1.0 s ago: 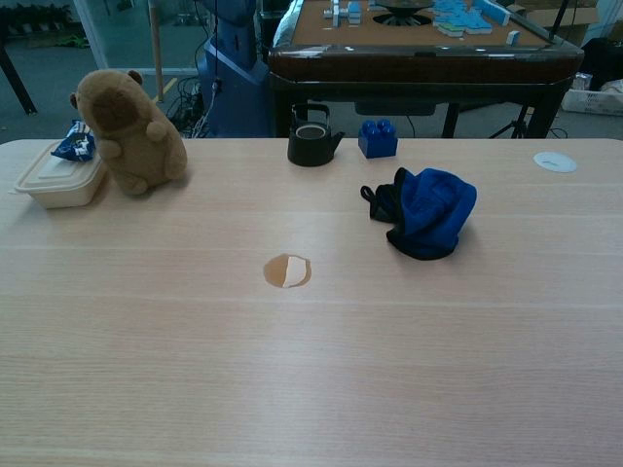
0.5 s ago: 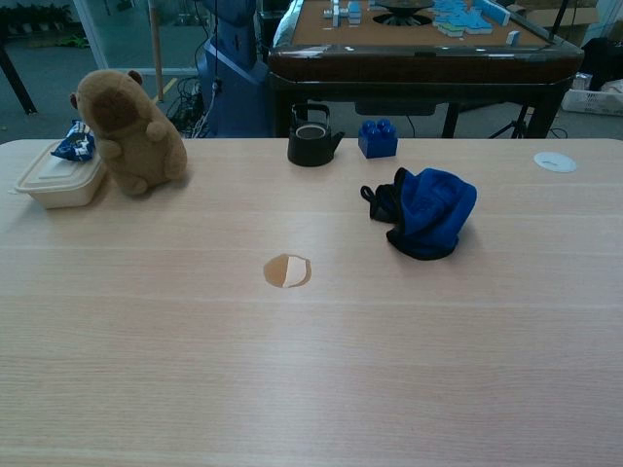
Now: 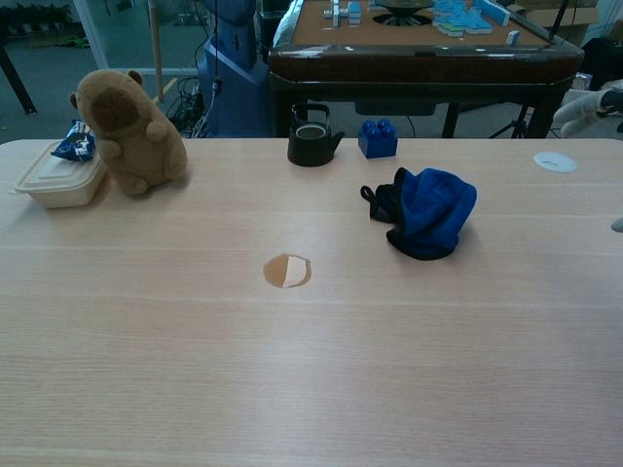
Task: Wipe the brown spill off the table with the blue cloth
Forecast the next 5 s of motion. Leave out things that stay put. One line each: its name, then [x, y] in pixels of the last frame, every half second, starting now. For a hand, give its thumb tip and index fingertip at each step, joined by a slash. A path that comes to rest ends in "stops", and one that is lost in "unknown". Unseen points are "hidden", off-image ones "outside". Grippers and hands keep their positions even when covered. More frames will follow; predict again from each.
blue cloth with black trim: [425, 211] [425, 211] [425, 211] [426, 212] [403, 193] [317, 175] [278, 248] [304, 241] [312, 242] [324, 256] [363, 243]
five-fingered robot hand: [612, 227]/[555, 119] [484, 210]/[444, 131] [455, 217]/[431, 152] [433, 215]/[421, 175] [401, 184]/[395, 159] [316, 163]/[311, 133] [273, 240]/[263, 210] [303, 234]/[293, 206] [309, 239]/[299, 211] [322, 250]/[310, 221] [365, 237]/[354, 209]

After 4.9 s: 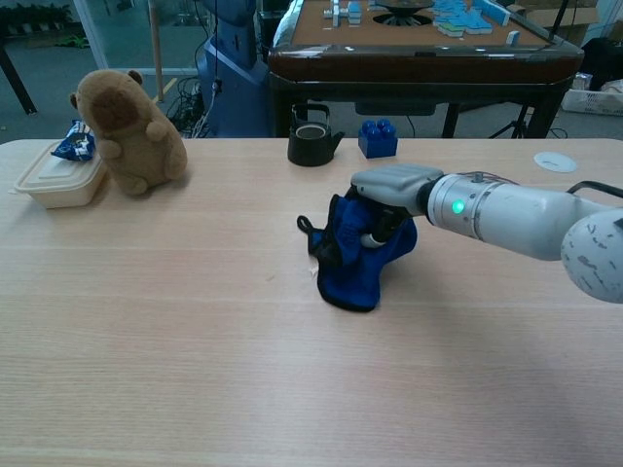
blue cloth with black trim: [359, 248] [380, 224] [306, 258] [268, 282] [308, 260] [298, 271] [274, 299] [317, 261] [339, 173] [370, 185] [363, 206]
five-fingered robot hand: [363, 240]/[351, 212] [374, 222]/[365, 195] [286, 265]/[275, 234] [251, 287]/[239, 256] [304, 255]/[291, 226] [288, 271]/[274, 244] [268, 304]/[250, 274] [316, 255]/[301, 232] [328, 161]/[318, 133] [366, 173]/[354, 136] [418, 177]/[394, 102]

